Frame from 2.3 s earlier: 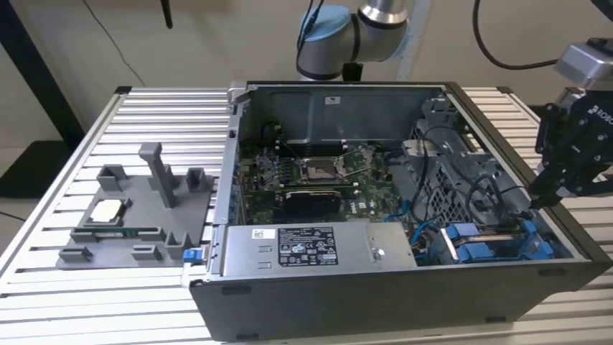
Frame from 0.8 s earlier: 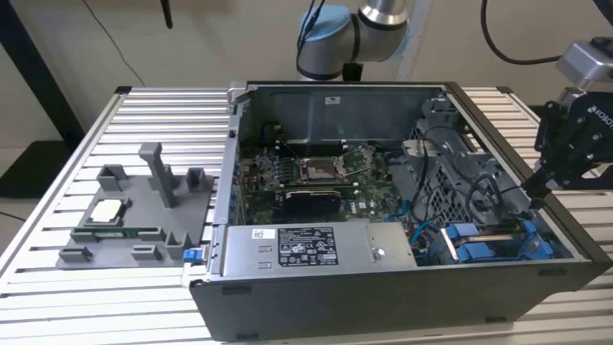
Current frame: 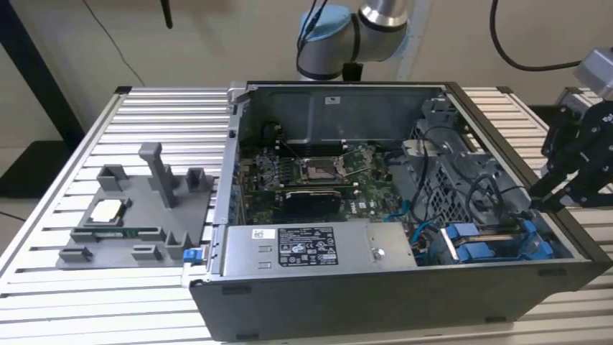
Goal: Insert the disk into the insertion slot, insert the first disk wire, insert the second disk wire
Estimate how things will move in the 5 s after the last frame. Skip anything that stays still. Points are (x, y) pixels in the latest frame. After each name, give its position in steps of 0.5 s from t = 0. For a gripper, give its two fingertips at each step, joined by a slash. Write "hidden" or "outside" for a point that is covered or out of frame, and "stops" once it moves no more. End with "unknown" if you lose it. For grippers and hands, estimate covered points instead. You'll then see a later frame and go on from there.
black disk wire: (489, 192) (488, 190) (486, 188) (485, 187) (483, 184) (481, 181) (478, 177) (474, 173) stops
gripper: (537, 194)/(547, 209) (533, 195)/(543, 210) (527, 185)/(535, 200) (526, 184)/(530, 192) (530, 184)/(533, 190) (528, 183)/(530, 188) (520, 180)/(522, 185) (510, 177)/(512, 181) (505, 175)/(507, 179) stops

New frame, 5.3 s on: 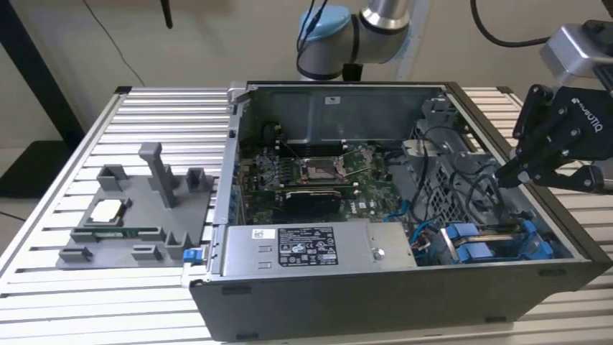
gripper: (504, 177)/(506, 181) (499, 183)/(501, 187) (492, 188)/(494, 193) (490, 194)/(492, 198) (490, 200)/(492, 204) (490, 206)/(492, 210) (490, 212)/(492, 216) (490, 216)/(492, 221) stops

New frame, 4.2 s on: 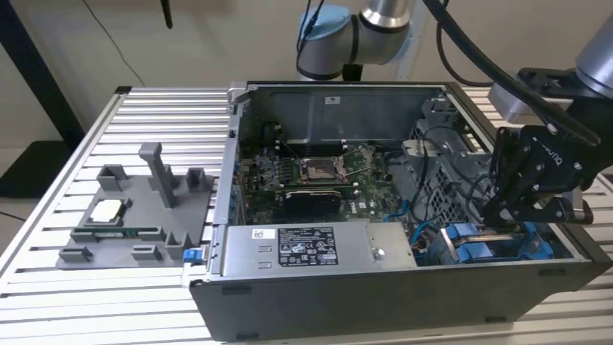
gripper: (490, 217)/(492, 221) (490, 217)/(492, 221) (490, 217)/(492, 221) (491, 217)/(493, 221) (493, 217)/(495, 221) (493, 218)/(495, 222) (493, 218)/(495, 222) (492, 220)/(494, 224) (490, 222)/(493, 226) (492, 215)/(497, 225) (499, 205)/(505, 214)

